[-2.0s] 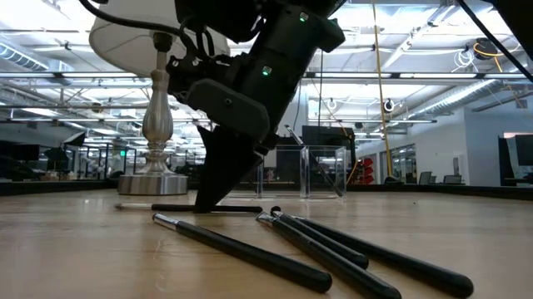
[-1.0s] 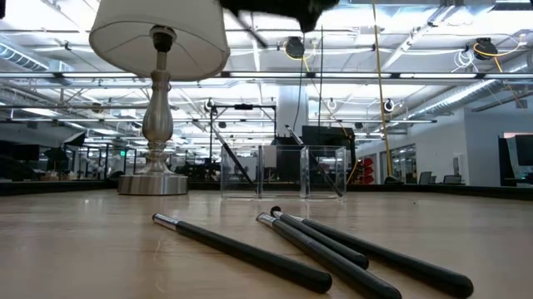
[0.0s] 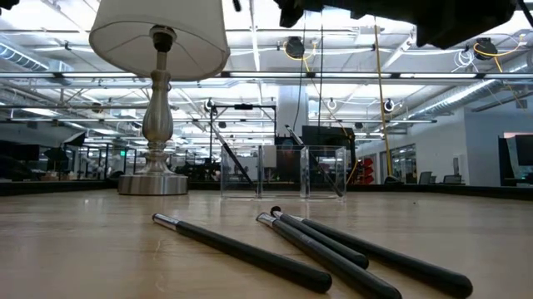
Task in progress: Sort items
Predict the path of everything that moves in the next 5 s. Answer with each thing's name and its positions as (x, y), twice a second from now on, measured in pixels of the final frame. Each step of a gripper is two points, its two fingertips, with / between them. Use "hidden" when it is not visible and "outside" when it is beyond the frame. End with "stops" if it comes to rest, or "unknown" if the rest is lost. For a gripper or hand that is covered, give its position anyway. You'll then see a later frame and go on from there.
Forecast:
thin black makeup brush: (236, 3) (222, 3) (207, 3) (192, 3) (174, 5) (149, 10) (160, 46) (197, 56) (231, 71) (236, 82) (242, 103)
robot's left gripper: outside outside outside outside outside outside (151, 25)/(151, 24) (189, 41)/(189, 40) (231, 53)/(231, 53) (232, 58)/(232, 58) (245, 81)/(246, 81)
robot's right gripper: outside outside outside outside outside outside (310, 42)/(310, 42) (322, 62)/(322, 62) (317, 64)/(317, 64) (318, 69)/(318, 69) (317, 68)/(317, 68)

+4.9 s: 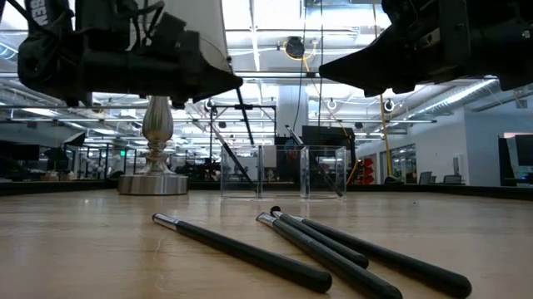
thin black makeup brush: (242, 100) (244, 114) (247, 128) (238, 148) (235, 153) stops
robot's left gripper: (241, 81)/(242, 80) (249, 101)/(249, 101) (251, 113)/(252, 113) (251, 105)/(255, 103) outside (145, 12)/(144, 12) (150, 106)/(150, 106) (147, 119)/(146, 119) (147, 164)/(147, 165) (142, 182)/(142, 182) (141, 187)/(141, 187)
robot's right gripper: (317, 68)/(317, 68) (318, 69)/(318, 69) (317, 69)/(317, 69) (317, 66)/(317, 66) (320, 49)/(320, 49) (320, 33)/(320, 33) (315, 72)/(315, 72) (314, 63)/(314, 63) (313, 52)/(313, 52) (313, 47)/(313, 47) (313, 47)/(313, 47)

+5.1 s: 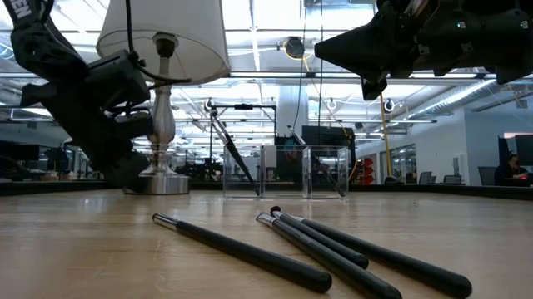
long black makeup brush: (379, 252) (379, 252) (379, 252) (379, 252) (379, 252) (379, 252) (379, 252) (379, 252) (379, 252) (377, 252) (390, 245)
robot's left gripper: (141, 188)/(141, 189) (140, 193)/(141, 193) (141, 201)/(141, 201) (143, 98)/(143, 98) (70, 43)/(70, 43) (74, 45)/(68, 44) (73, 45)/(67, 44) (78, 47)/(73, 46) (78, 52)/(72, 51) stops
robot's right gripper: (313, 47)/(313, 47) (313, 47)/(313, 47) (313, 49)/(313, 49) (314, 54)/(314, 54) (313, 59)/(313, 59) outside (232, 17)/(232, 17) (286, 174)/(304, 185) (292, 194)/(312, 202) (309, 241)/(327, 242) (378, 277)/(386, 265)

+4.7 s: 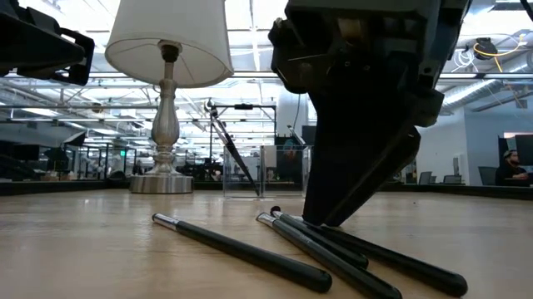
long black makeup brush: (376, 252) (398, 240) (420, 229) (403, 159) (327, 2) (311, 29) (318, 46) (288, 25) (269, 56) (266, 102) (273, 120)
robot's left gripper: (77, 55)/(72, 53) (79, 56)/(73, 54) (81, 57)/(75, 56) (80, 60)/(75, 59) (80, 61)/(75, 59) (80, 63)/(75, 62) (81, 63)/(76, 62) (111, 73)/(107, 73) (111, 72)/(107, 71) (109, 79)/(105, 78) (110, 73)/(106, 72)
robot's right gripper: (333, 258)/(347, 254) (396, 277)/(400, 265) (412, 269)/(411, 268) (301, 99)/(302, 99) outside outside (327, 24)/(327, 24) outside (260, 49)/(260, 49) (261, 86)/(261, 86) (270, 109)/(270, 109)

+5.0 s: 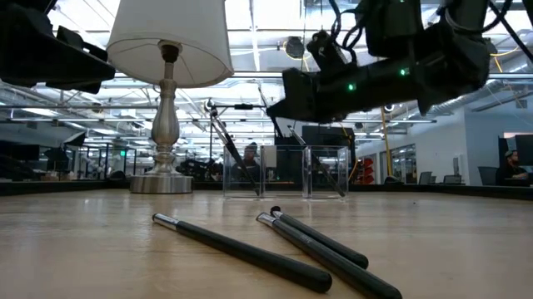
long black makeup brush: (273, 120) (277, 139) (279, 148) (281, 151) (281, 156) (282, 162) (282, 168) stops
robot's left gripper: (110, 73)/(106, 72) (110, 73)/(106, 72) (110, 72)/(106, 71) (110, 72)/(106, 71) (110, 72)/(106, 71) (110, 72)/(106, 71) (110, 72)/(106, 70) (120, 85)/(117, 84) (117, 83)/(114, 82) (110, 87)/(106, 86) (114, 89)/(110, 88)
robot's right gripper: (270, 109)/(270, 109) (272, 123)/(272, 123) (277, 140)/(277, 140) (272, 141)/(274, 141) (271, 136)/(273, 136) (264, 50)/(266, 50) (299, 141)/(299, 141) (276, 141)/(276, 141) (266, 95)/(266, 95) (277, 175)/(277, 175) (269, 206)/(269, 206)

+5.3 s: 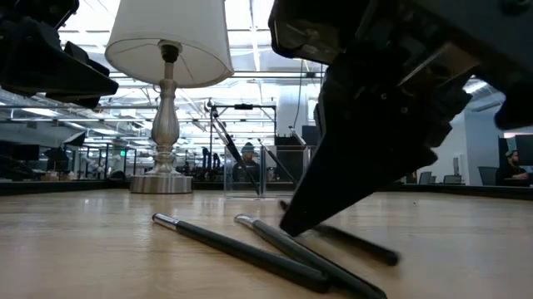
black makeup brush with tapered bristles: (340, 234) (384, 236) (406, 237) (448, 235) (473, 226) (479, 222) (494, 218) (498, 217) (498, 217) (498, 217) (486, 214)
robot's left gripper: (114, 89)/(110, 88) (114, 89)/(110, 88) (114, 89)/(110, 88) (114, 90)/(110, 88) (113, 91)/(110, 90) (113, 91)/(110, 90) (113, 93)/(109, 92) (112, 100)/(108, 99) stops
robot's right gripper: (276, 230)/(276, 230) (341, 239)/(341, 239) (388, 249)/(388, 249) outside outside outside outside outside outside outside outside

